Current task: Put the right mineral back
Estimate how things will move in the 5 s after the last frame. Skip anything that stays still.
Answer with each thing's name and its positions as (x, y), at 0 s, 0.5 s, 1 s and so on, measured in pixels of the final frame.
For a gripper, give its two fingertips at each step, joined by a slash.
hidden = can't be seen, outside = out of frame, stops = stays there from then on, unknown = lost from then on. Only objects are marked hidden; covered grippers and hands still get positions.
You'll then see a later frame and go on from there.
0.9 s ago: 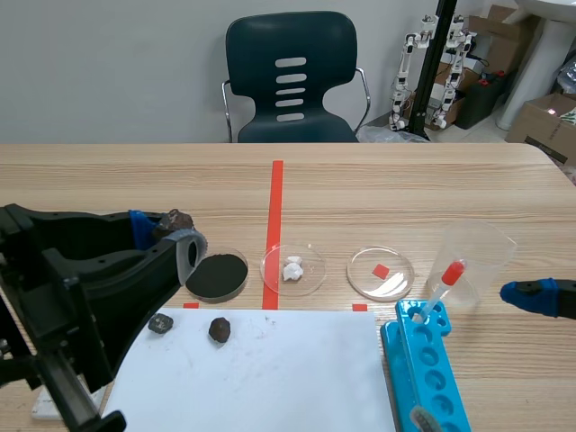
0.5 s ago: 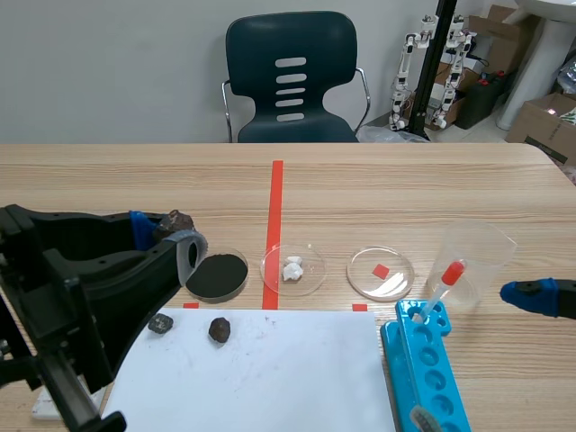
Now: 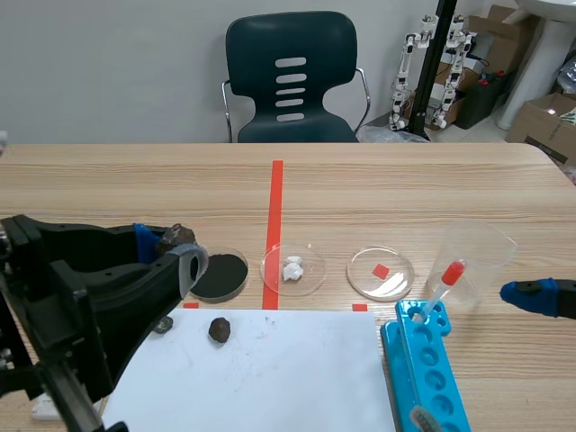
dark brown mineral rock: (176, 240) (220, 261) hidden hidden hidden hidden hidden hidden (311, 333) stops
robot's left gripper: (176, 246)/(188, 254) (218, 254)/(230, 262) (248, 300)/(259, 303) (280, 314)/(292, 316) (306, 323)/(318, 325) (301, 329)/(311, 332) (303, 329)/(314, 332) (277, 320)/(343, 335) (259, 298)/(334, 315) (245, 277)/(320, 295) (246, 275)/(321, 293)

